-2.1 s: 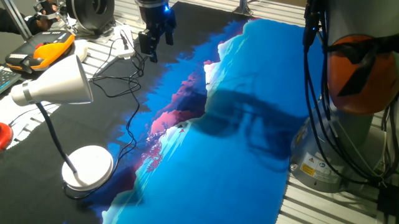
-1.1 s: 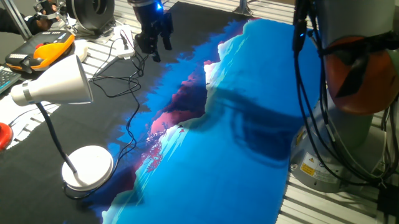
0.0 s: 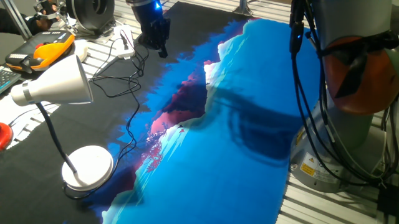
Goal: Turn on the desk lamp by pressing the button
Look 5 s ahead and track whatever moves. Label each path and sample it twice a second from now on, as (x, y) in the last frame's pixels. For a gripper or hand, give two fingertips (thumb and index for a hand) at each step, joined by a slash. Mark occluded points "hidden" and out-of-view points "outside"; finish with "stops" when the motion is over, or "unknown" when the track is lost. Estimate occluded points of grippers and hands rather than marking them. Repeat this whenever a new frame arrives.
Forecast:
human hand: (51, 20)/(56, 10) (51, 20)/(56, 10) (51, 19)/(55, 9) (46, 13)/(51, 4) outside outside outside outside outside (31, 3)/(34, 1) (30, 6)/(33, 2)
gripper: (164, 56)/(164, 56) (164, 56)/(164, 56) (164, 56)/(164, 56) (164, 56)/(164, 56) (163, 56)/(163, 56) (163, 57)/(163, 57) (159, 58)/(159, 58) (145, 71)/(145, 71) (131, 84)/(131, 84) (118, 94)/(118, 94) (113, 104)/(113, 104)

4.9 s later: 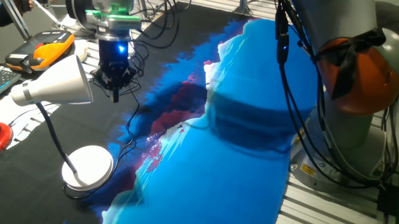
gripper: (114, 102)/(114, 102) (111, 110)/(111, 110) (111, 110)/(111, 110) (111, 110)/(111, 110) (106, 118)/(106, 118) (94, 128)/(94, 128) (91, 140)/(91, 140) (91, 148)/(91, 148) (92, 153)/(92, 153) stops

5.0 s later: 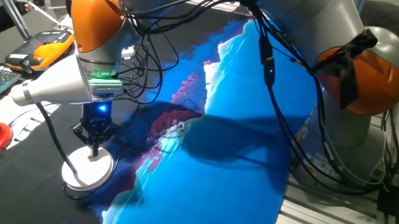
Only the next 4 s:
gripper: (94, 154)/(94, 154) (94, 156)/(94, 156) (94, 156)/(94, 156) (97, 137)/(97, 137) (114, 124)/(114, 124) (132, 111)/(132, 111) (146, 101)/(146, 101) (151, 95)/(151, 95) (149, 93)/(149, 93)

